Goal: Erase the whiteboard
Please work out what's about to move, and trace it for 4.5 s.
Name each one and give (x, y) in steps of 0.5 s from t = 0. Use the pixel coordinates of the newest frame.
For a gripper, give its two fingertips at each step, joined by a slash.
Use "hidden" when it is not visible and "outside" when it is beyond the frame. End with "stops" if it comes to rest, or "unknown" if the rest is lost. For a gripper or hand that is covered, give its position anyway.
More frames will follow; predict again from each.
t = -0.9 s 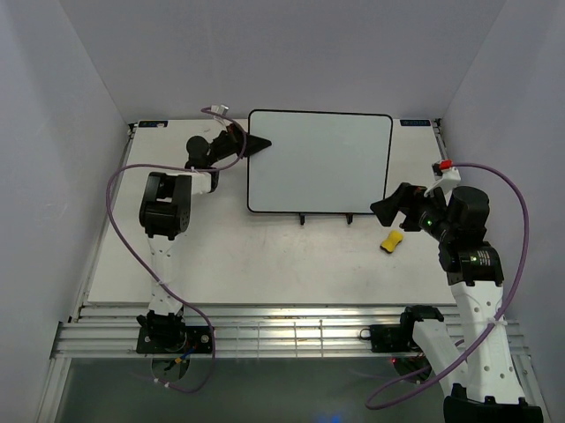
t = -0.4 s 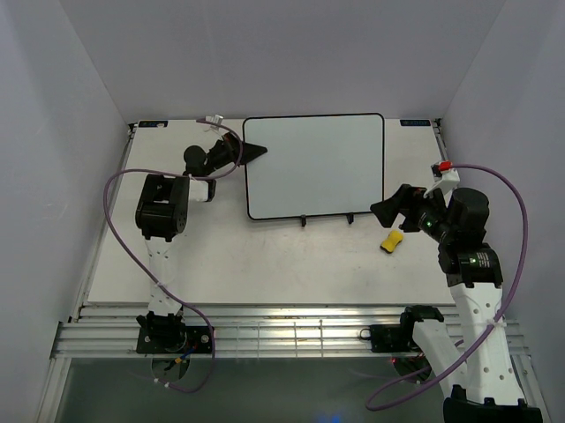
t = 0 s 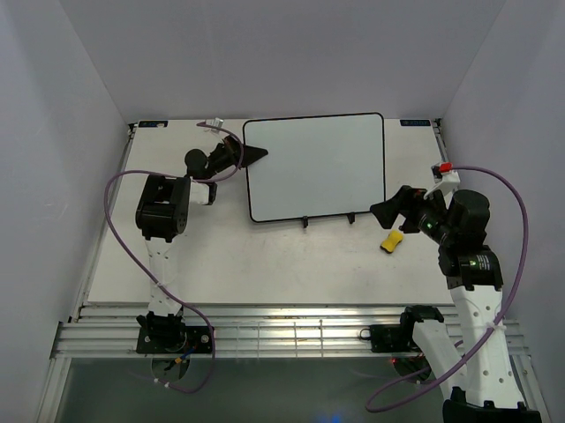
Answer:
robot's left gripper: (268, 153)/(268, 153) (272, 154)/(272, 154) (273, 172)/(277, 179) (265, 168)/(274, 176) (236, 136)/(253, 138) (188, 150)/(213, 141) (147, 199)/(179, 193) (140, 205)/(173, 198) (142, 213)/(174, 204) (145, 216)/(176, 207)
robot's right gripper: (373, 206)/(397, 206) (371, 207)/(395, 207) (370, 208)/(394, 209) (369, 210)/(393, 210) (377, 208)/(404, 209) (382, 207)/(411, 209) (387, 212)/(418, 212) (400, 226)/(435, 226) stops

